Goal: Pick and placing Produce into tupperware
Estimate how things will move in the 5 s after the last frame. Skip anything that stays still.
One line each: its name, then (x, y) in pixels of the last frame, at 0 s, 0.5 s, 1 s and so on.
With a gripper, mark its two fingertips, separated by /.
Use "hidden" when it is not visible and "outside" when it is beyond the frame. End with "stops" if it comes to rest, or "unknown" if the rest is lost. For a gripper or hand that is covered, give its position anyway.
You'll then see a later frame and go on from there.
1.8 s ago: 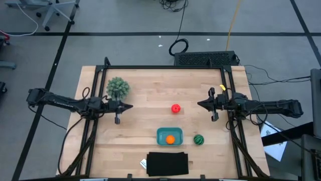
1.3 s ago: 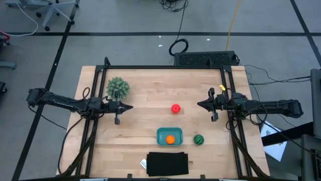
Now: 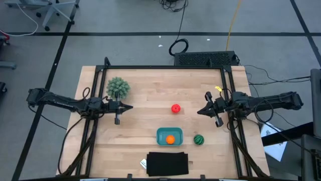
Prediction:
robot's right gripper: (198, 112)/(198, 112) (197, 114)/(197, 114) (194, 118)/(194, 118) (193, 120)/(193, 120) (197, 131)/(197, 131) (198, 132)/(198, 132) (199, 132)/(199, 132) (201, 131)/(201, 131) (201, 134)/(199, 129) (199, 137)/(196, 127) (199, 141)/(195, 130)

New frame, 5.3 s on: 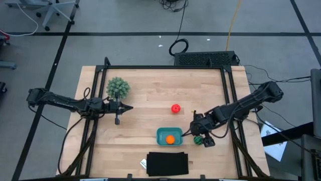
green striped toy watermelon: (199, 140) (199, 140) (199, 140) (199, 140) (199, 140) (199, 140) (199, 139) (196, 135) (195, 131) (193, 127) (181, 127)
robot's right gripper: (200, 142)/(196, 131) (199, 145)/(193, 135) (199, 145)/(192, 135) (201, 144)/(194, 135) (200, 145)/(194, 136) (200, 145)/(193, 136) (199, 144)/(193, 134) (199, 140)/(193, 129) (198, 135)/(192, 123) (195, 133)/(191, 121) (182, 132)/(178, 121)

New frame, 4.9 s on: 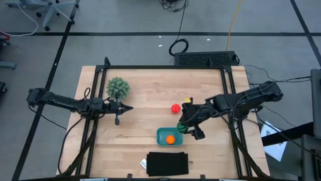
green striped toy watermelon: (183, 127) (174, 126) (169, 127) (164, 130) (164, 133) stops
robot's right gripper: (184, 133)/(180, 121) (175, 132)/(171, 120) (169, 128)/(165, 117) (165, 135)/(161, 124) (168, 137)/(162, 127) stops

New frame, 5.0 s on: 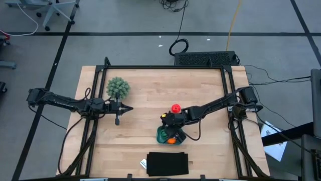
robot's right gripper: (167, 138)/(161, 129) (167, 137)/(161, 129) (168, 137)/(162, 129) (168, 137)/(162, 129) (168, 137)/(162, 128) (168, 137)/(162, 127) (166, 135)/(161, 127) (165, 131)/(165, 130) (166, 130)/(166, 130) (166, 129)/(166, 129) (171, 112)/(171, 112)

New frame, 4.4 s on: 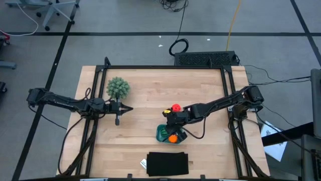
robot's right gripper: (165, 129)/(165, 129) (168, 118)/(168, 118) (183, 100)/(183, 100) (194, 97)/(194, 97) (197, 97)/(197, 97) (203, 95)/(203, 95) (204, 99)/(204, 99) (204, 103)/(204, 103) (204, 107)/(204, 107) stops

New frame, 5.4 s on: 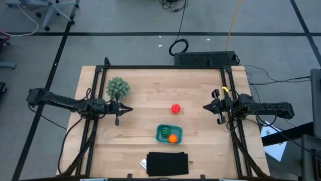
robot's left gripper: (133, 109)/(133, 110) (133, 107)/(133, 108) (140, 103)/(140, 103) (154, 96)/(154, 96) (165, 94)/(165, 95) (173, 93)/(173, 94) (181, 92)/(181, 92) (180, 90)/(180, 92) (179, 88)/(174, 99) (180, 98)/(174, 110) (180, 98)/(175, 110)

